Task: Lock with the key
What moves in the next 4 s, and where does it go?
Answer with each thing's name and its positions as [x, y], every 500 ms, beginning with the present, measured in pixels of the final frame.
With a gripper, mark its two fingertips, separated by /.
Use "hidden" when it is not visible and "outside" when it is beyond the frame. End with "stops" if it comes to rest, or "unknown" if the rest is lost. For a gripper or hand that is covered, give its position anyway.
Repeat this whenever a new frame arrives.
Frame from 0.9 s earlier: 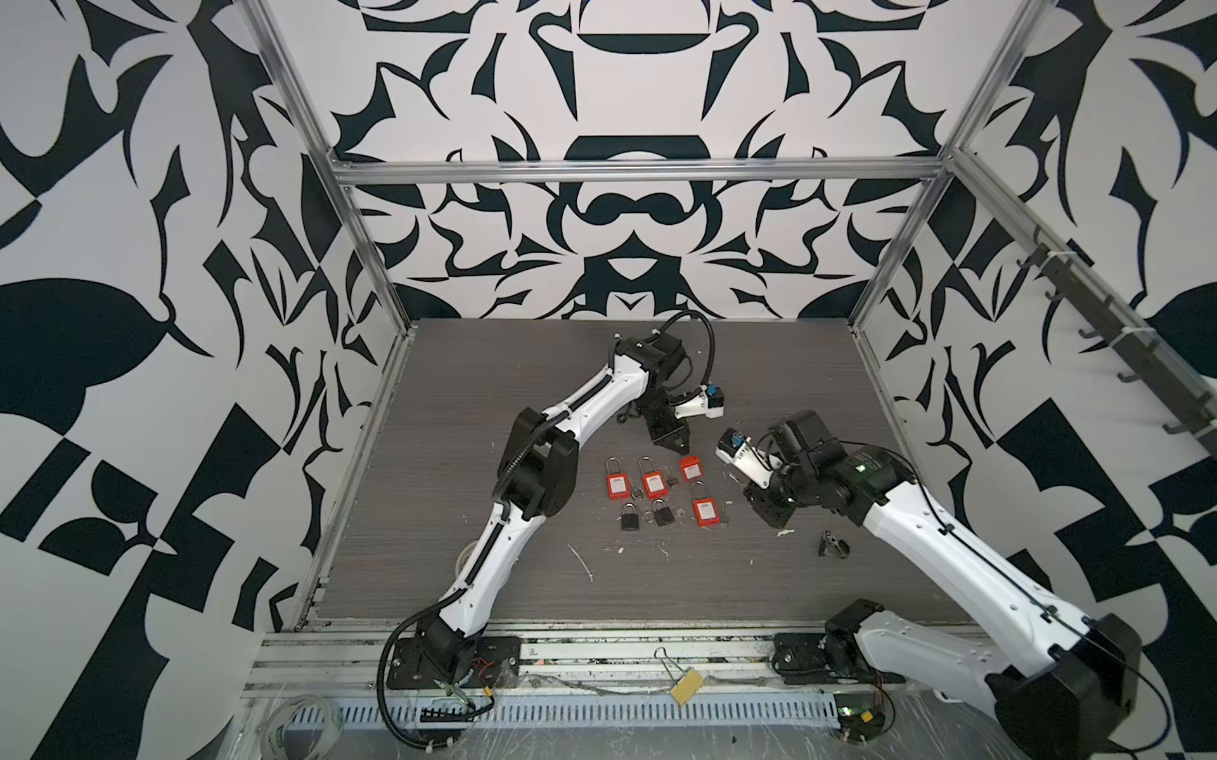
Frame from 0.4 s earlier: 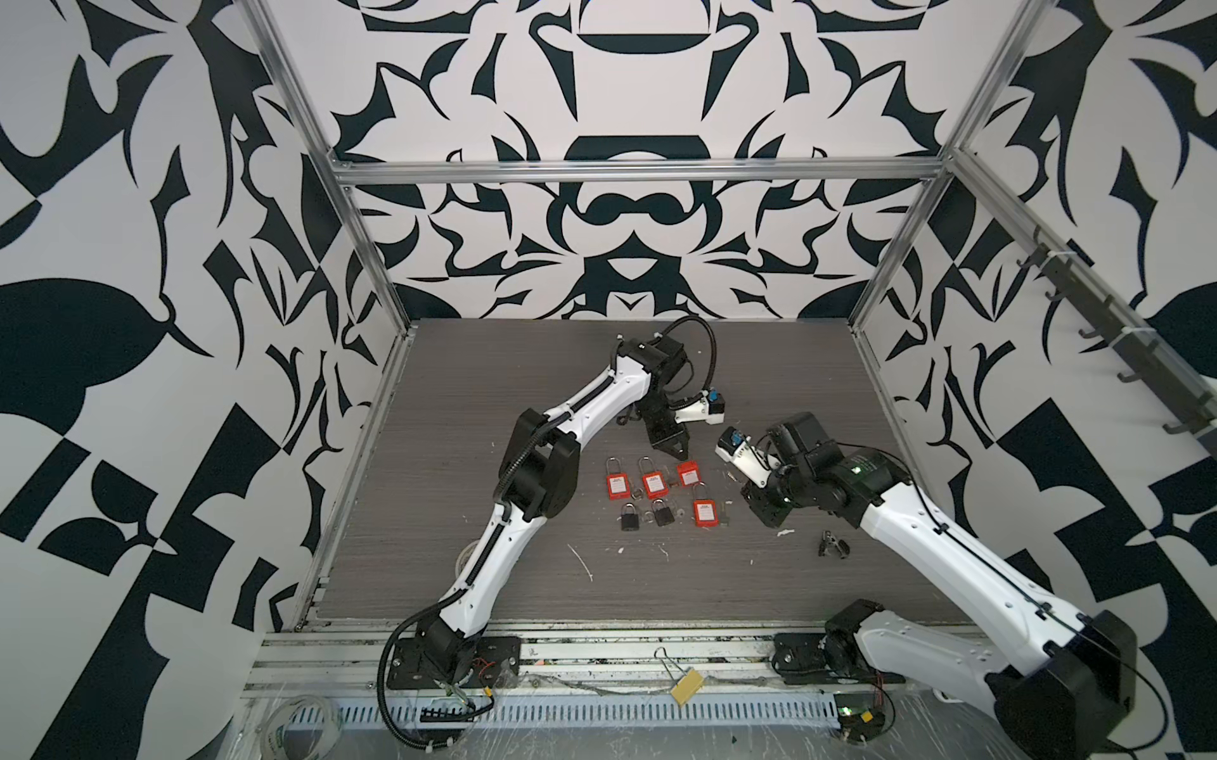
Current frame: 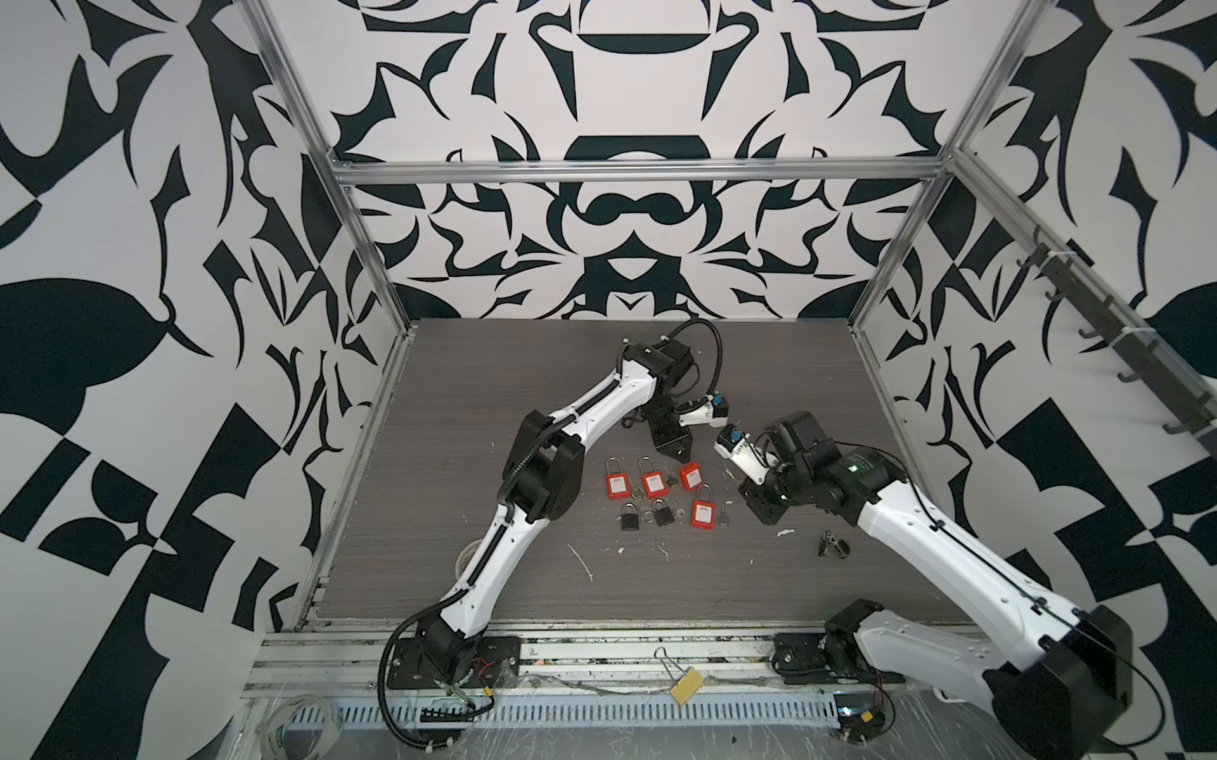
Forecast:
robot's left gripper: [685, 455]/[687, 461] [692, 429]/[699, 447] [628, 361]/[644, 377] [580, 415]/[598, 429] [561, 416]/[581, 429] [531, 417]/[554, 425] [480, 434]/[518, 439] [481, 445]/[525, 452] [475, 424]/[519, 429]
robot's right gripper: [741, 491]/[741, 491] [737, 489]/[737, 489] [715, 477]/[715, 477] [710, 473]/[710, 472] [703, 464]/[719, 461] [707, 458]/[721, 455] [751, 440]/[794, 431] [758, 448]/[803, 444] [758, 442]/[803, 438]

